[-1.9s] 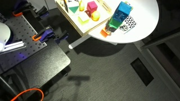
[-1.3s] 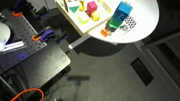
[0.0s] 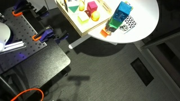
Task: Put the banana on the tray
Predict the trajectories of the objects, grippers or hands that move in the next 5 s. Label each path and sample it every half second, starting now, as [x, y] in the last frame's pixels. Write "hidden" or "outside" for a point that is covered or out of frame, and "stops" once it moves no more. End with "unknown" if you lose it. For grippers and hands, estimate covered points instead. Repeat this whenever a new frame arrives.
yellow banana: hidden hidden hidden hidden hidden hidden hidden [83, 2] [83, 6] [89, 8] [87, 5]

